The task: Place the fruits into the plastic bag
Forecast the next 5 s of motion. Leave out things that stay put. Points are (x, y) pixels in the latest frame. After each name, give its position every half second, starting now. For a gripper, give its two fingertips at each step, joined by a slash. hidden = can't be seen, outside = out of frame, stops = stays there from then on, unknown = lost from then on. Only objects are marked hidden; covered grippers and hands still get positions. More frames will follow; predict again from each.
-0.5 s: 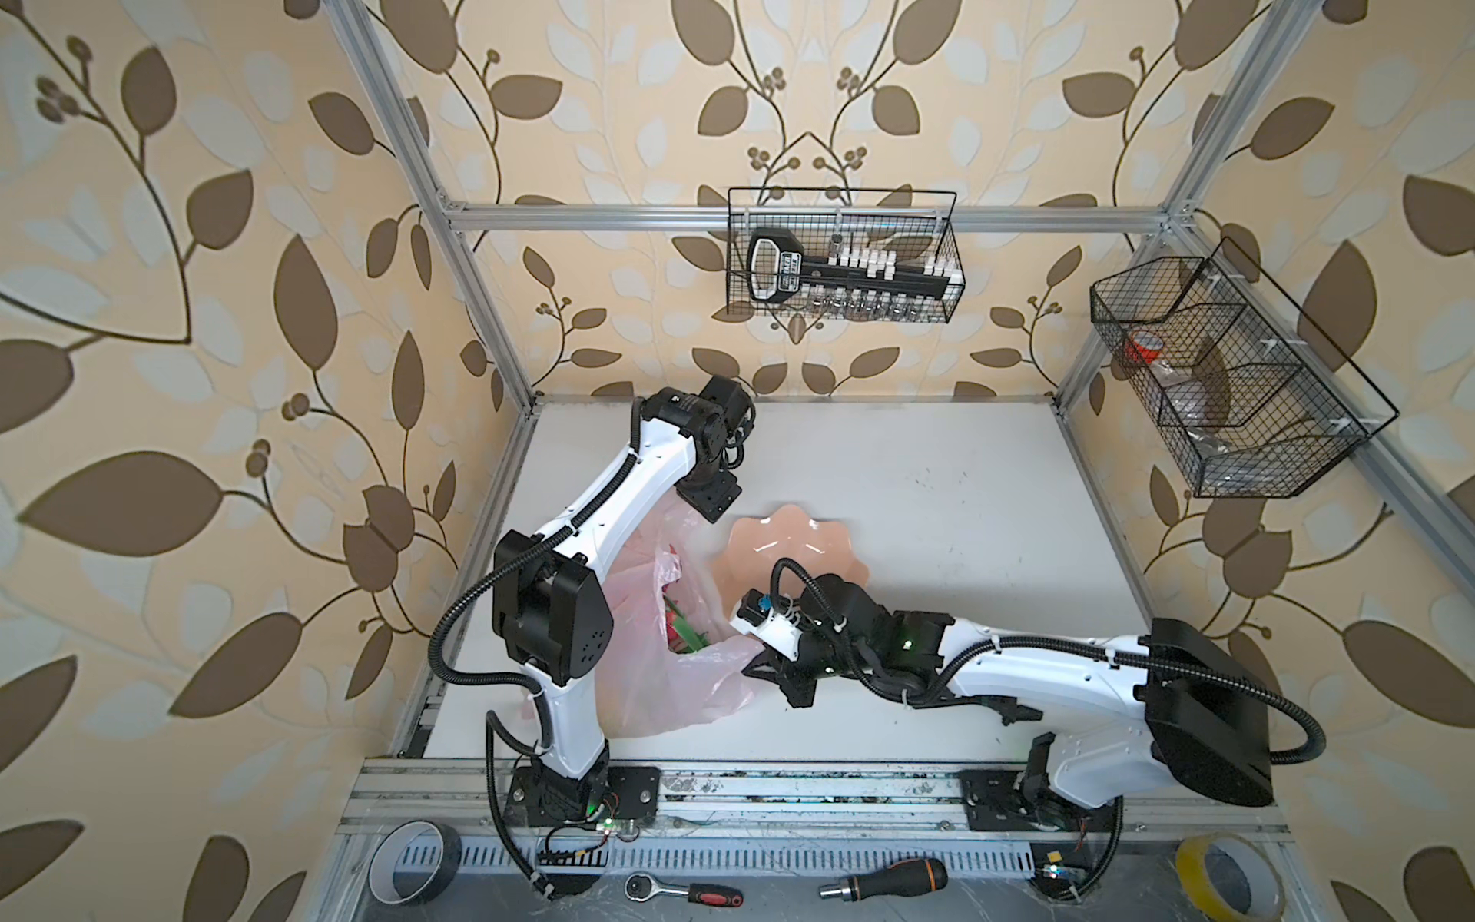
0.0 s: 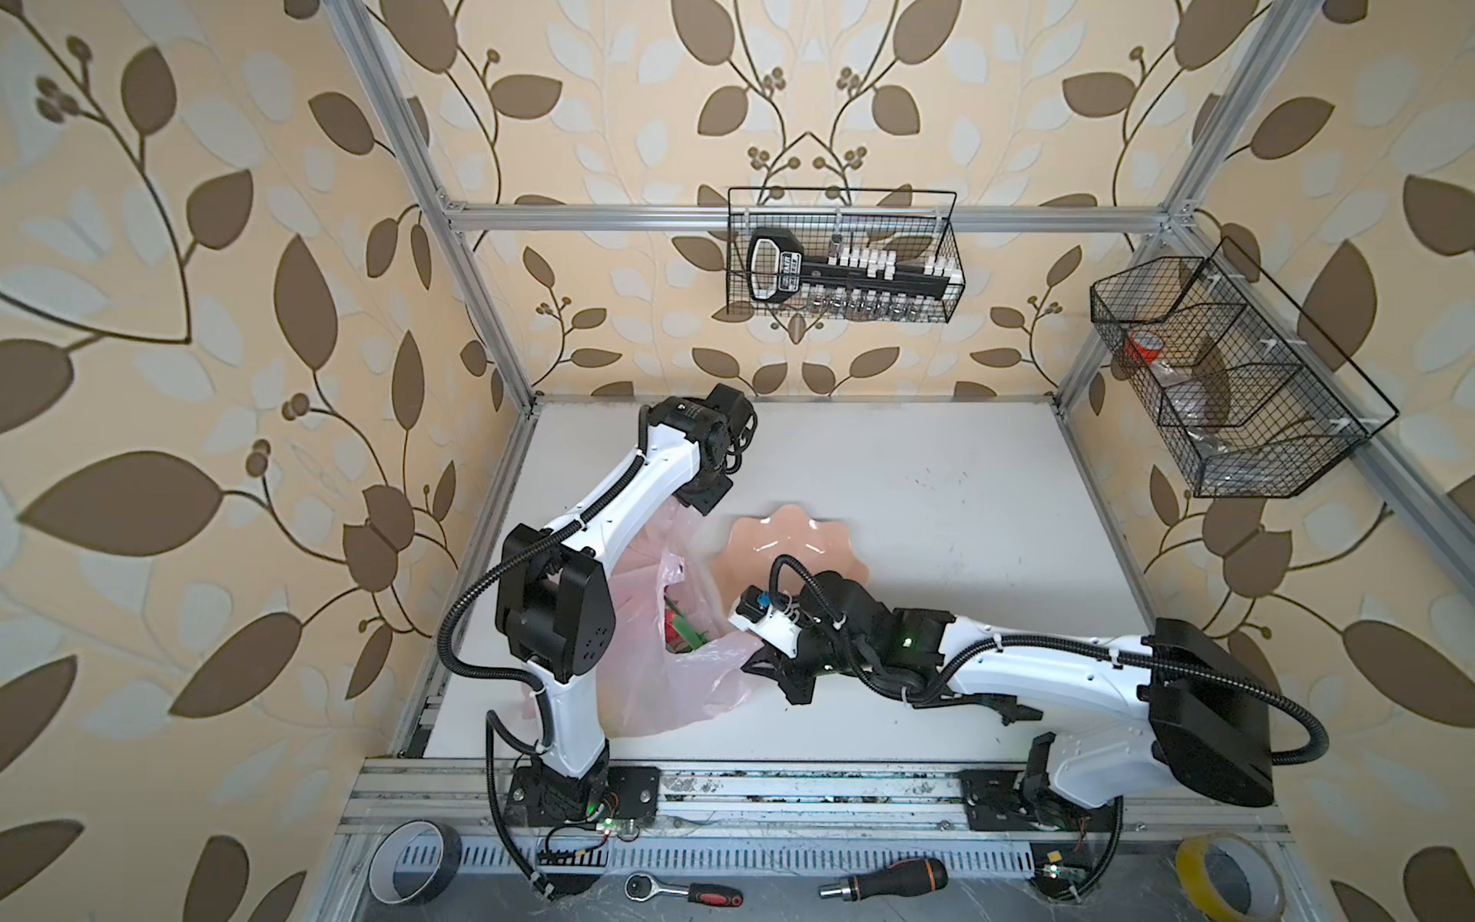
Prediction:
pink plastic bag of fruit: (661, 627) (673, 564) (684, 502) (705, 468) (767, 423) (823, 395) (842, 410) (833, 430) (825, 450) (812, 470) (803, 475)
peach scalloped plate: (788, 569) (793, 570) (798, 571) (800, 572) (800, 572) (800, 571) (798, 572) (791, 587) (783, 601) (774, 618) (767, 629)
robot's left gripper: (685, 492)/(686, 494) (639, 430)/(641, 431) (611, 334)/(613, 334) (611, 310)/(614, 310) (643, 283)/(645, 282) (719, 264)/(721, 264) (733, 271)/(736, 271) (735, 275)/(737, 275) (730, 350)/(731, 350) (719, 347)/(721, 347) (695, 360)/(727, 358)
robot's right gripper: (741, 668)/(742, 667) (720, 610)/(721, 608) (718, 493)/(718, 492) (762, 357)/(763, 356) (852, 283)/(854, 282) (936, 261)/(938, 260) (947, 270)/(948, 270) (941, 277)/(942, 277) (937, 349)/(938, 348) (916, 383)/(918, 382) (904, 398)/(924, 390)

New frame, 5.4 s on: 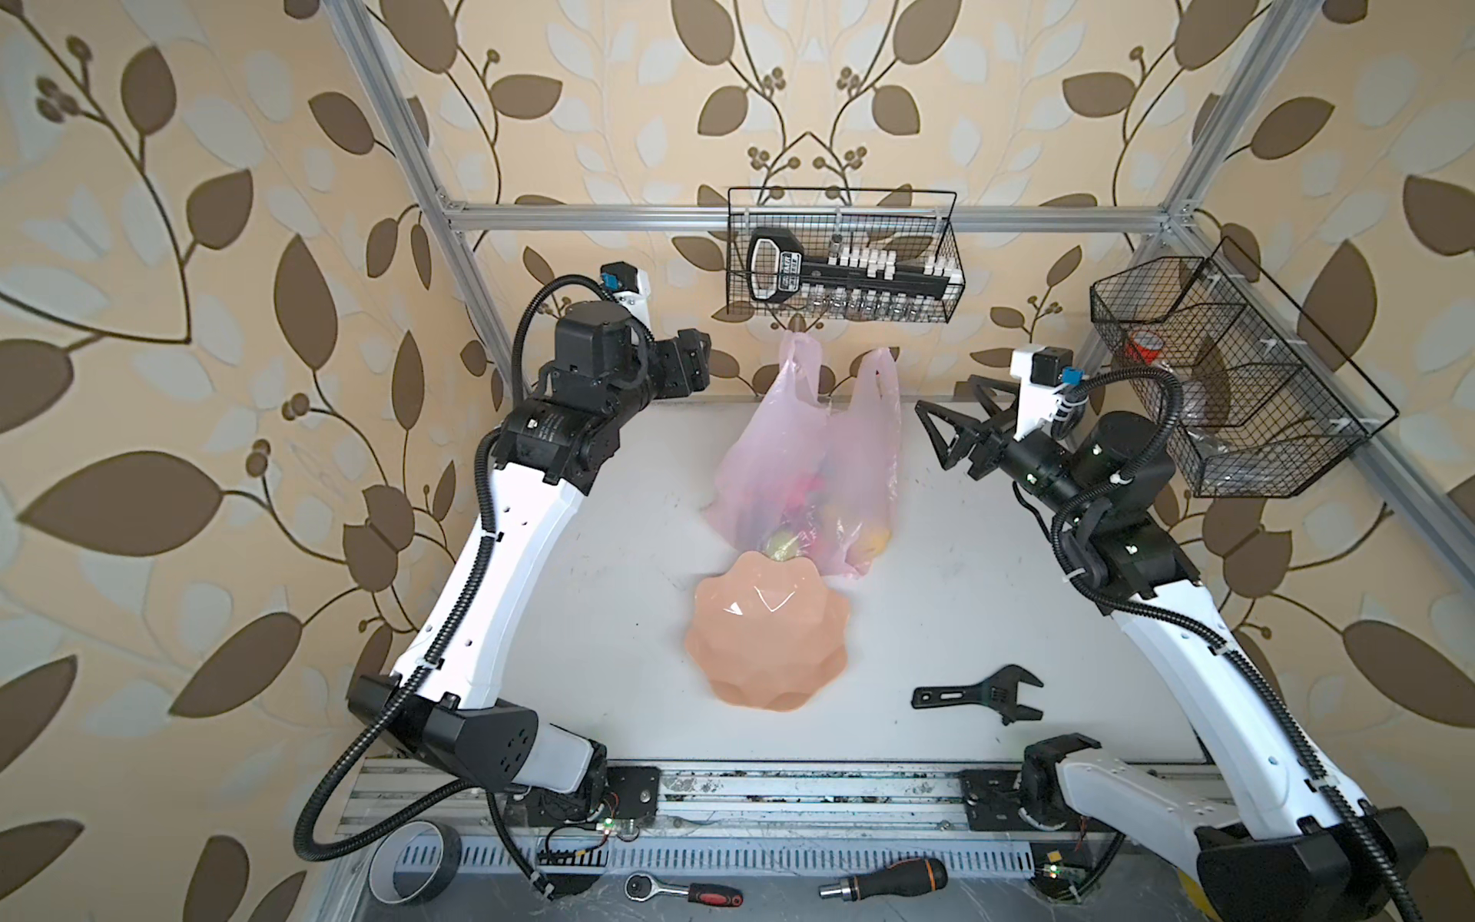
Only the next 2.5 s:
robot's left gripper: (651, 346)/(706, 339) (611, 373)/(680, 365) (560, 515)/(624, 501) (573, 549)/(632, 541) (613, 545)/(665, 547) (606, 539)/(659, 539)
robot's right gripper: (919, 405)/(966, 382) (950, 425)/(1005, 411) (1016, 509)/(1084, 522) (998, 549)/(1059, 565) (972, 552)/(1029, 561) (971, 538)/(1031, 546)

